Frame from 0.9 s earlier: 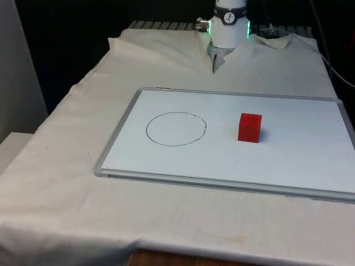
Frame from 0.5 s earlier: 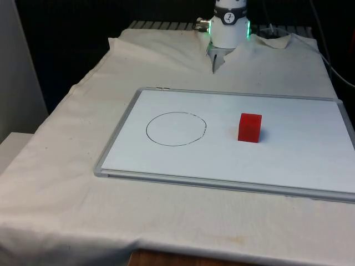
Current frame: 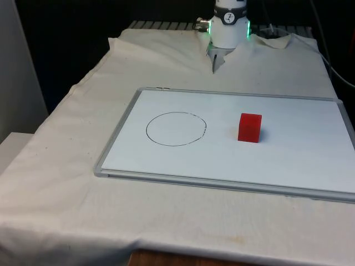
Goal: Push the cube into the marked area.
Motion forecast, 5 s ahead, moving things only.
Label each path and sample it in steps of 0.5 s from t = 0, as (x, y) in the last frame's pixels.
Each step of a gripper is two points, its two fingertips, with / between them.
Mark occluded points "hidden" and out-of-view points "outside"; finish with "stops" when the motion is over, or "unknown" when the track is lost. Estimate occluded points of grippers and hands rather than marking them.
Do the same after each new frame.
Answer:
red cube: (250, 127) (250, 127) (250, 127) (250, 127) (250, 127) (250, 127) (250, 127) (246, 127) (231, 127) (215, 127) (201, 126)
black robot gripper: outside (262, 11)/(266, 11) (280, 40)/(284, 40) (298, 69)/(301, 69) (307, 94)/(311, 94) (304, 116)/(308, 116) (292, 130)/(296, 130) (276, 137)/(280, 137) (254, 136)/(258, 136) (233, 135)/(237, 135) (214, 133)/(218, 134)

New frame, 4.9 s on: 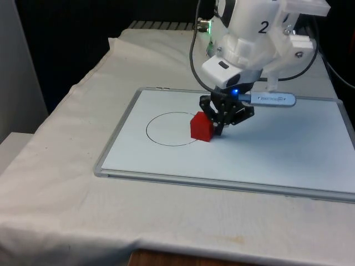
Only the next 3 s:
red cube: (203, 126) (195, 125) (186, 123) (177, 121) stops
black robot gripper: (215, 134)/(219, 135) (211, 131)/(214, 132) (206, 128)/(210, 129) (202, 125)/(205, 126) (215, 128)/(218, 129) (223, 130)/(226, 131) (225, 129)/(229, 131)

